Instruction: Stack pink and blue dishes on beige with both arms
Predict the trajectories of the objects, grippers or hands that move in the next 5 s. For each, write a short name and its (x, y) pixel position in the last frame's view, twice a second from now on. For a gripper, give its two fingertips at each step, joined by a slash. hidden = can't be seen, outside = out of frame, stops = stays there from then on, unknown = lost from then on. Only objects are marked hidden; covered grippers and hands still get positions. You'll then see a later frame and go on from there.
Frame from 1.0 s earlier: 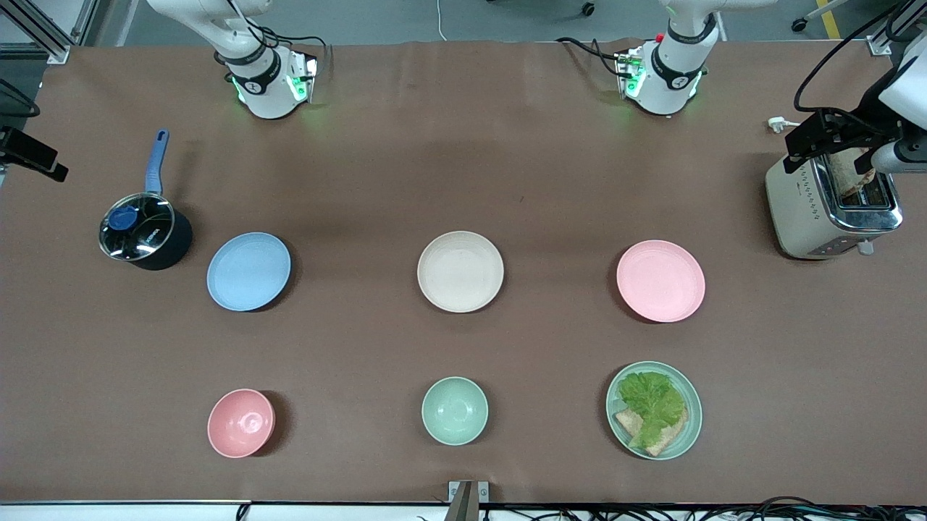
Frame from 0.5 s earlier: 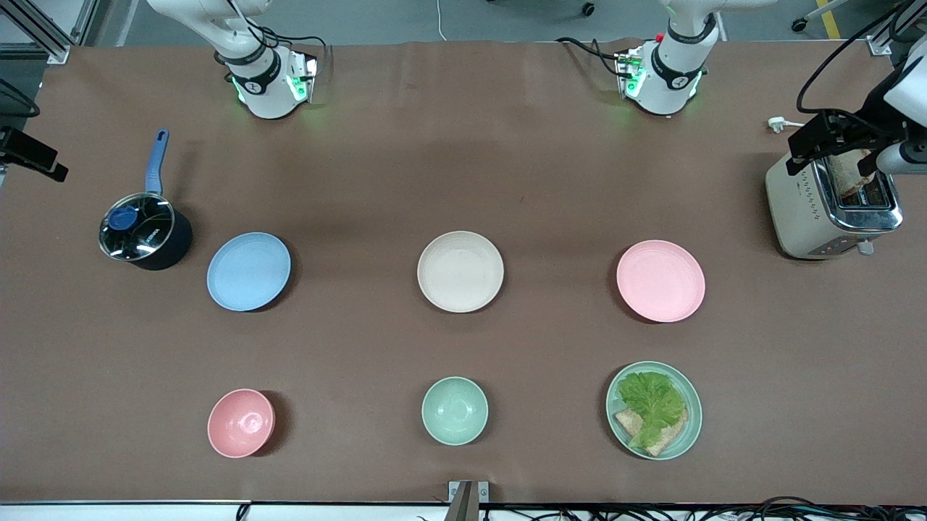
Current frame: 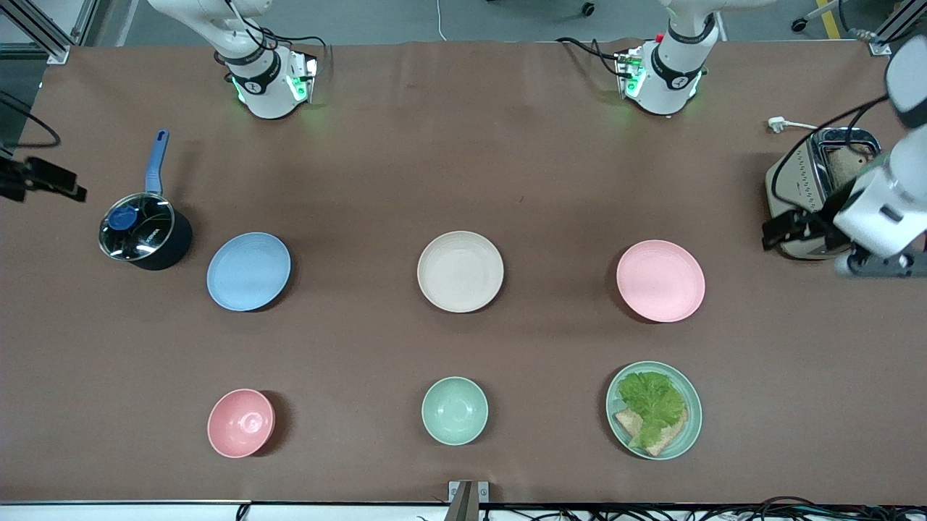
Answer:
blue plate: (249, 271) (249, 271) (249, 271) (249, 271) (249, 271) (249, 275) (233, 279) (230, 283) (290, 294) (331, 298) (376, 286)
pink plate: (660, 281) (660, 281) (660, 281) (660, 281) (660, 281) (648, 282) (623, 282) (552, 269) (492, 263) (471, 270) (463, 271)
robot's left gripper: (767, 246)/(824, 245) (744, 297)/(790, 299) (711, 296)/(751, 300) (696, 287)/(730, 293) (687, 283)/(708, 288) (696, 286)/(698, 286) (661, 287)/(663, 288) (589, 263)/(591, 263) (518, 252)/(520, 252) (505, 260)/(507, 260) (495, 264)/(512, 260)
robot's right gripper: (28, 197)/(84, 197) (121, 267)/(161, 257) (173, 288)/(204, 277) (195, 293)/(221, 282) (208, 287)/(222, 280) (220, 282)/(221, 281) (196, 286)/(197, 285) (185, 280)/(186, 280) (254, 289)/(256, 290) (289, 291)/(291, 292) (333, 281)/(335, 281)

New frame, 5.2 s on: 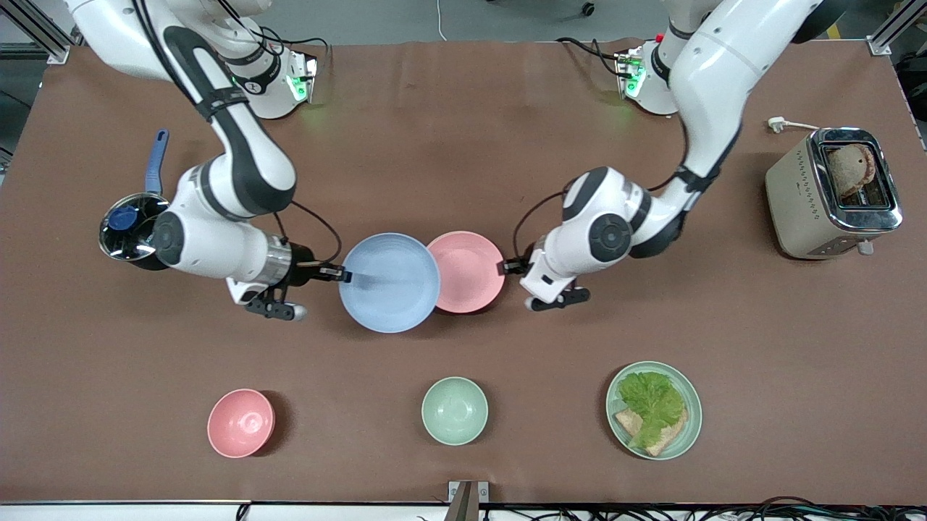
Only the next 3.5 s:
blue plate: (390, 282) (444, 266) (462, 268) stops
robot's left gripper: (503, 270)/(528, 266) (629, 284)/(676, 273) (755, 258)/(815, 249) (783, 188)/(851, 184) (789, 166)/(858, 162) (792, 160)/(861, 156) (788, 161)/(855, 158) (781, 160)/(846, 158)
robot's right gripper: (348, 277)/(350, 277) (403, 261)/(404, 261) (422, 263)/(424, 263) (419, 261)/(422, 261) (406, 262)/(429, 264) (296, 277)/(335, 279) (109, 239)/(159, 250) outside/(56, 201)

